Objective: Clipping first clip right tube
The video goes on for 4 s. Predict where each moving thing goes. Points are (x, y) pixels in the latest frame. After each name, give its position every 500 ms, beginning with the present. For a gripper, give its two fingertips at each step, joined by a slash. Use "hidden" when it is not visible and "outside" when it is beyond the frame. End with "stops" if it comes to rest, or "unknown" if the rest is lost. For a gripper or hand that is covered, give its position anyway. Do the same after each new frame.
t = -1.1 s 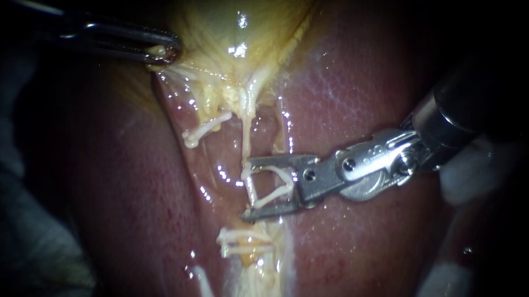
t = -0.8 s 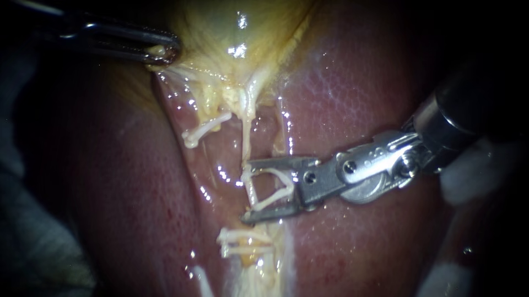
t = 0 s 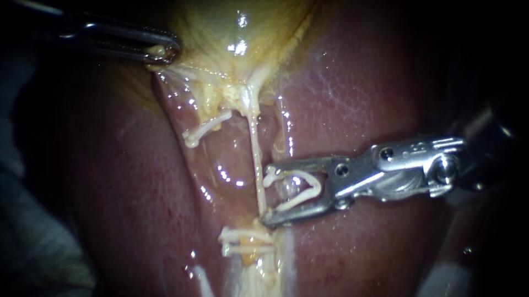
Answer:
white surgical clip: (293, 191) (288, 187) (293, 186) (291, 186) (278, 186) (257, 197) (254, 215) stops
right gripper: (268, 167)/(263, 221) (261, 172)/(256, 211) (267, 173)/(260, 209) (269, 173)/(261, 208) (256, 177)/(250, 205) (235, 185)/(228, 218) (228, 200)/(222, 236) (226, 205)/(222, 234) (225, 210)/(223, 222)

